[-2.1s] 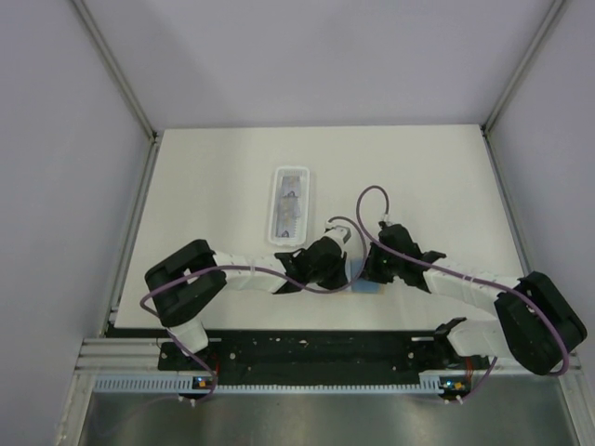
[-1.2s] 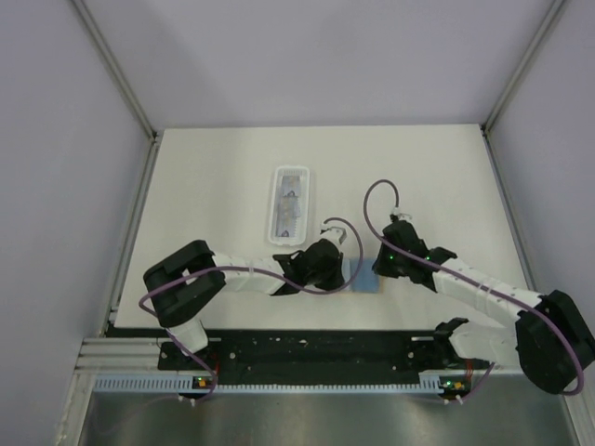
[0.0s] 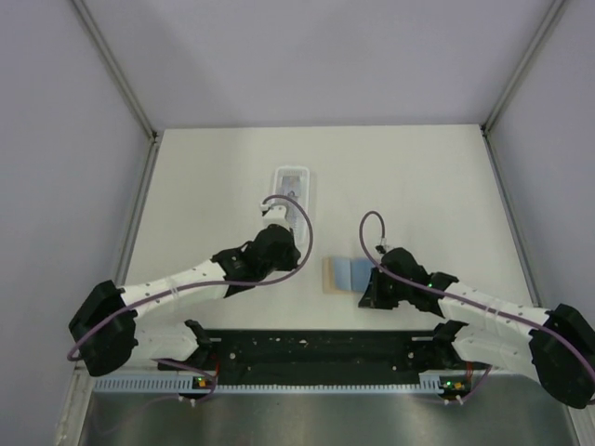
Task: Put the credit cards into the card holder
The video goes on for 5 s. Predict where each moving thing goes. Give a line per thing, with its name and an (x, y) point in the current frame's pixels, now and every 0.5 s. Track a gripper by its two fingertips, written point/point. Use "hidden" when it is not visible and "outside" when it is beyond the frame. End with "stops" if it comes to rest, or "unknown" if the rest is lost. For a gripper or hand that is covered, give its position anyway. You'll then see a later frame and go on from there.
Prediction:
white plastic basket: (290, 205) (290, 205) (290, 205) (290, 205) (290, 205) (289, 205) (292, 205) (293, 205) (290, 219) (288, 241) (289, 245)
silver credit card: (290, 191) (290, 191) (290, 191) (290, 191) (290, 191) (290, 191) (292, 191) (292, 191) (289, 203) (285, 225) (284, 228)
silver credit card with diamond print: (289, 206) (289, 206) (289, 206) (289, 206) (289, 206) (289, 206) (292, 205) (292, 205) (288, 218) (286, 238) (285, 242)
robot's left gripper: (298, 254)/(298, 254) (279, 242)/(279, 242) (277, 243)/(277, 243) (265, 239)/(267, 238) (263, 236)/(268, 235) (264, 219)/(271, 218) (273, 215)/(277, 215) (276, 219)/(279, 219) (275, 227)/(277, 227) (274, 260)/(276, 260) (274, 261)/(276, 260)
robot's right gripper: (359, 304)/(359, 304) (355, 299)/(355, 299) (358, 290)/(358, 290) (358, 286)/(359, 286) (351, 277)/(356, 277) (352, 279)/(358, 278) (353, 279)/(360, 278) (354, 280)/(362, 279) (356, 278)/(363, 277) (339, 257)/(349, 256) (304, 230)/(314, 231)

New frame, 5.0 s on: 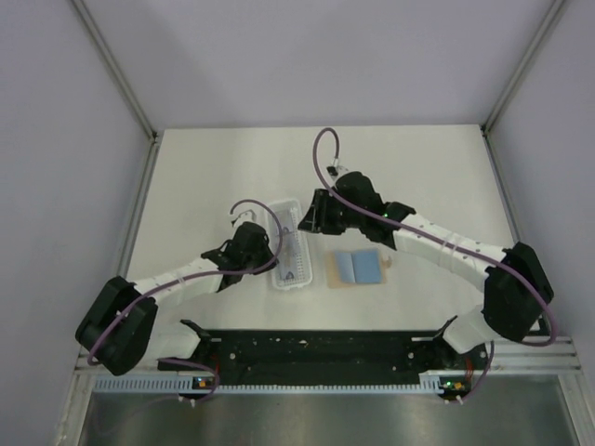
robot's right gripper: (299, 227)/(309, 228) (283, 221)/(293, 222) (282, 219)/(290, 220) (287, 223)/(294, 223) (287, 228)/(297, 228) (286, 228)/(296, 228) (284, 230)/(293, 230) (282, 229)/(291, 230) (282, 228)/(291, 229) (283, 227)/(292, 228) (280, 222)/(288, 222)

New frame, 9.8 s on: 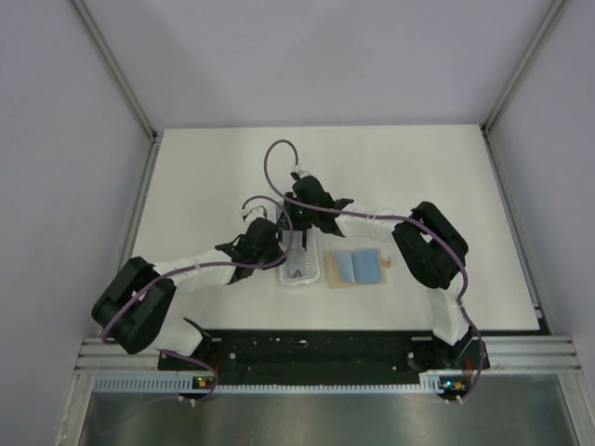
silver credit card: (288, 226) (289, 226) (291, 228) (294, 228) (299, 232) (304, 231) stops
silver credit card with diamond print: (289, 230) (289, 230) (289, 230) (289, 231) (295, 231) (300, 230) stops
robot's left gripper: (282, 257)/(284, 257) (282, 258)/(284, 257) (281, 258)/(283, 257) (280, 260)/(282, 259) (281, 252)/(290, 250) (281, 249)/(290, 247) (287, 239)/(298, 237) (287, 238)/(297, 236) stops
robot's right gripper: (278, 226)/(281, 226) (288, 221)/(288, 221) (294, 224)/(294, 224) (296, 220)/(296, 220) (300, 226)/(300, 226) (309, 225)/(309, 225) (313, 228)/(313, 228) (309, 224)/(309, 224) (309, 226)/(309, 226) (310, 227)/(310, 227) (313, 229)/(313, 229)

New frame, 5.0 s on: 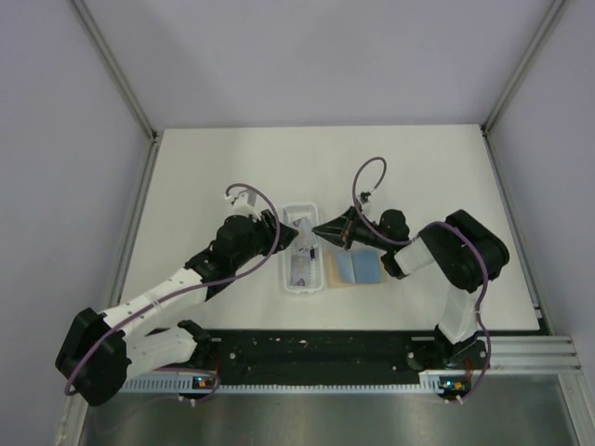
silver credit card: (306, 233) (307, 232) (308, 230) (308, 228) (308, 228) (308, 229) (308, 229) (307, 232) (315, 234) (334, 236) (352, 240)

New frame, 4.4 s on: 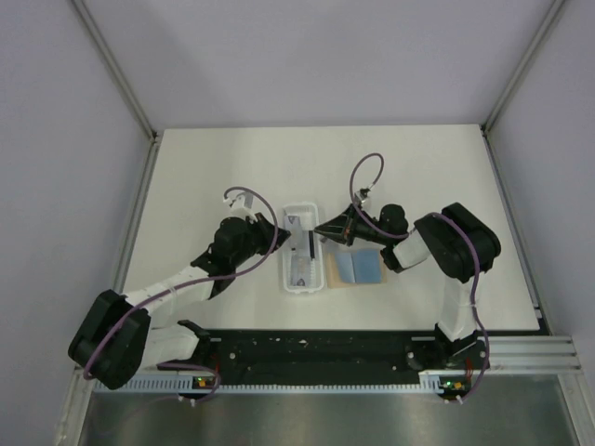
silver credit card: (332, 235) (350, 239) (368, 243) (382, 246) stops
silver credit card with diamond print: (295, 230) (296, 235) (297, 239) (299, 245) (300, 256) stops
robot's left gripper: (288, 233)/(289, 233) (287, 239)/(287, 239) (288, 243)/(288, 243) (288, 242)/(290, 242) (288, 244)/(289, 244) (317, 222)/(322, 222) (341, 233)/(355, 234) (345, 236)/(362, 236) (349, 239)/(365, 239) (353, 241)/(367, 239) (360, 242)/(371, 239)
robot's right gripper: (315, 228)/(315, 228) (315, 229)/(315, 229) (322, 218)/(323, 219) (342, 230)/(347, 231) (350, 236)/(357, 238) (379, 237)/(391, 242) (398, 242)/(399, 242) (399, 244)/(399, 244) (398, 240)/(398, 240) (395, 241)/(395, 241) (392, 242)/(392, 242)

